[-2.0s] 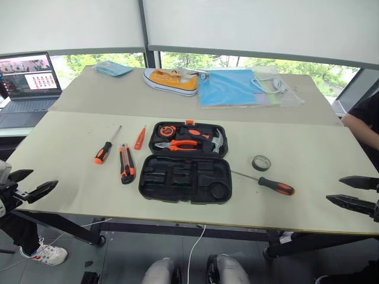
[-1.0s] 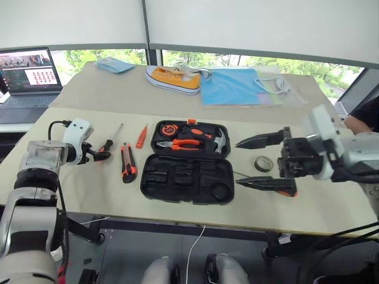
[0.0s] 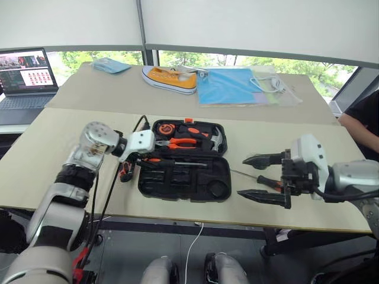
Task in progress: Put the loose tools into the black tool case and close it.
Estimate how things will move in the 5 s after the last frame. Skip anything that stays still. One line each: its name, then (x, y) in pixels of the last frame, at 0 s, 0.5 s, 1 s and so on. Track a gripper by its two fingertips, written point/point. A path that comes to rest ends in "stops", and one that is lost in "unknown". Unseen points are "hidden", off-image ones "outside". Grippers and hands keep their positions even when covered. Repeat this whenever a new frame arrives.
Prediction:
long black and orange screwdriver: (266, 183) (266, 183) (266, 183) (266, 183) (266, 183) (245, 177) (218, 170) (199, 166) (195, 167) (192, 169) (190, 169)
left gripper: (159, 159)/(161, 167) (166, 158)/(167, 166) (175, 158)/(174, 164) (181, 156)/(179, 162) (179, 140)/(176, 162) (175, 148)/(175, 174) (167, 151)/(167, 177) (161, 153)/(160, 179) stops
right gripper: (242, 162)/(237, 192) (243, 160)/(237, 190) (243, 160)/(236, 188) (251, 160)/(242, 187) (288, 170)/(272, 188) (265, 168)/(254, 183) (236, 165)/(231, 177) (214, 164)/(214, 175) (208, 163)/(208, 173) (203, 162)/(203, 172) (188, 166)/(188, 170)

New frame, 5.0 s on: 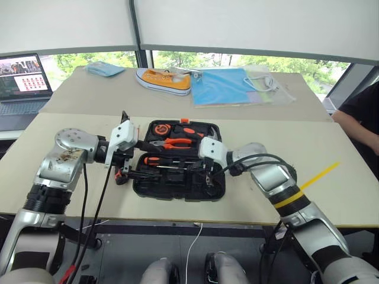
orange voltage tester pen: (134, 138) (134, 138) (142, 136) (138, 137) (144, 135) (155, 127) (160, 142) (165, 158) (169, 170) stops
orange and black utility knife: (121, 164) (121, 164) (129, 161) (124, 164) (124, 164) (127, 162) stops
left gripper: (162, 151)/(160, 176) (129, 157)/(141, 176) (86, 153)/(108, 160) (139, 134)/(147, 137) (142, 138)/(144, 142) (144, 127)/(146, 133) (149, 141)/(151, 146) (155, 155)/(156, 158) (163, 164)/(164, 167) (168, 166)/(168, 169) (160, 166)/(162, 171)
right gripper: (188, 166)/(188, 170) (189, 146)/(186, 154) (208, 143)/(203, 169) (208, 142)/(200, 169) (217, 144)/(203, 170) (227, 172)/(219, 199) (226, 170)/(217, 198) (225, 169)/(215, 196) (224, 169)/(213, 195) (224, 169)/(212, 193) (222, 165)/(210, 189)

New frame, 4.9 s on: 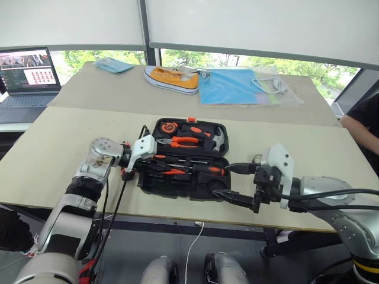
orange and black utility knife: (127, 162) (127, 162) (130, 160) (126, 161) (140, 160) (162, 174) (175, 186) stops
left gripper: (171, 167)/(170, 170) (113, 162)/(128, 172) (121, 153)/(129, 158) (125, 155)/(132, 158) (140, 153)/(142, 163) (162, 167)/(160, 180) (177, 170)/(172, 192) (176, 174)/(173, 182) (176, 175)/(173, 178) (172, 176)/(170, 179) (171, 176)/(169, 181)
right gripper: (224, 168)/(212, 192) (213, 155)/(204, 180) (205, 155)/(198, 181) (205, 157)/(197, 183) (208, 166)/(203, 193) (215, 171)/(207, 198) (219, 171)/(208, 198) (219, 169)/(208, 195) (219, 168)/(208, 194) (222, 168)/(211, 193) (228, 168)/(216, 191)

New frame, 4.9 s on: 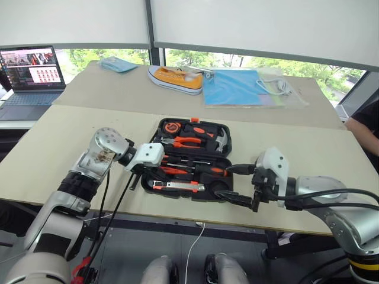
short black and orange screwdriver: (176, 160) (176, 160) (176, 160) (176, 160) (176, 160) (176, 160) (177, 163) (178, 169) (177, 174) stops
long black and orange screwdriver: (195, 169) (195, 169) (195, 169) (195, 169) (195, 169) (195, 169) (196, 172) (198, 177) (197, 183) stops
orange voltage tester pen: (168, 171) (168, 171) (168, 171) (168, 171) (168, 171) (168, 171) (169, 175) (169, 180) (168, 187) stops
orange and black utility knife: (175, 186) (175, 186) (175, 186) (175, 186) (175, 186) (175, 186) (176, 190) (176, 196) (174, 203) stops
roll of black tape: hidden hidden hidden (258, 165) (240, 176) (222, 187) (219, 192) (222, 197) (221, 205) stops
black plastic tool case: (186, 160) (186, 160) (186, 160) (186, 160) (186, 160) (186, 160) (187, 163) (189, 168) (188, 174) stops
left gripper: (170, 178)/(168, 181) (175, 167)/(172, 179) (179, 156)/(175, 176) (181, 152)/(176, 179) (180, 156)/(176, 183) (180, 160)/(176, 187) (164, 162)/(162, 179) (147, 172)/(146, 177) (147, 168)/(146, 171) (155, 153)/(154, 157) (156, 143)/(155, 146)
right gripper: (225, 169)/(214, 192) (238, 165)/(226, 185) (251, 162)/(239, 177) (255, 164)/(245, 174) (238, 172)/(230, 184) (221, 179)/(216, 194) (226, 178)/(225, 187) (234, 182)/(234, 186) (233, 177)/(233, 181) (228, 161)/(228, 164) (225, 150)/(225, 153)

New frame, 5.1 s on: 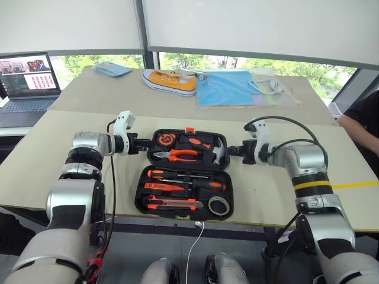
short black and orange screwdriver: (175, 175) (183, 159) (187, 153) hidden hidden hidden hidden hidden hidden hidden hidden
long black and orange screwdriver: (195, 184) (202, 167) (206, 161) hidden hidden hidden hidden hidden hidden hidden hidden
orange voltage tester pen: (166, 188) (175, 171) (179, 164) hidden hidden hidden hidden hidden hidden hidden hidden
orange and black utility knife: (172, 204) (182, 185) (186, 177) hidden hidden hidden hidden hidden hidden hidden hidden
roll of black tape: (219, 206) (226, 186) (229, 179) hidden hidden hidden hidden hidden hidden hidden hidden
black plastic tool case: (186, 175) (195, 151) (200, 148) (200, 161) (198, 169) (199, 165) stops
left gripper: (154, 142)/(153, 146) (157, 124)/(157, 127) (161, 121)/(161, 124) (166, 123)/(166, 126) (175, 130)/(175, 133) (182, 140)/(181, 143) (188, 150)/(187, 153) (193, 156)/(191, 159) (193, 157)/(191, 160) (195, 160)/(193, 163) (190, 158)/(189, 160)
right gripper: (226, 149)/(226, 153) (236, 130)/(235, 134) (241, 143)/(240, 146) (234, 183)/(234, 185) (226, 203)/(226, 206) (221, 195)/(221, 198) (215, 188)/(215, 190) (207, 184)/(207, 186) (202, 181)/(202, 183) (210, 173)/(209, 176) (213, 195)/(213, 197)

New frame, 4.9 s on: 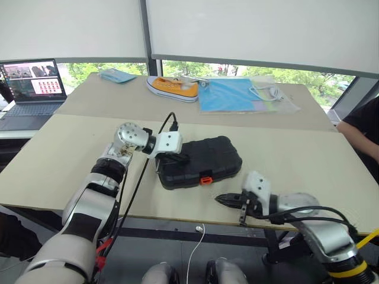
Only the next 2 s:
black plastic tool case: (200, 163) (200, 162) (197, 160) (194, 159) (192, 160)
left gripper: (189, 157)/(188, 160) (194, 158)/(192, 161) (193, 158)/(191, 161) (192, 159)/(191, 162) (160, 154)/(161, 167)
right gripper: (215, 198)/(215, 200) (205, 184)/(205, 186) (204, 181)/(204, 183) (204, 176)/(204, 179) (243, 171)/(239, 186)

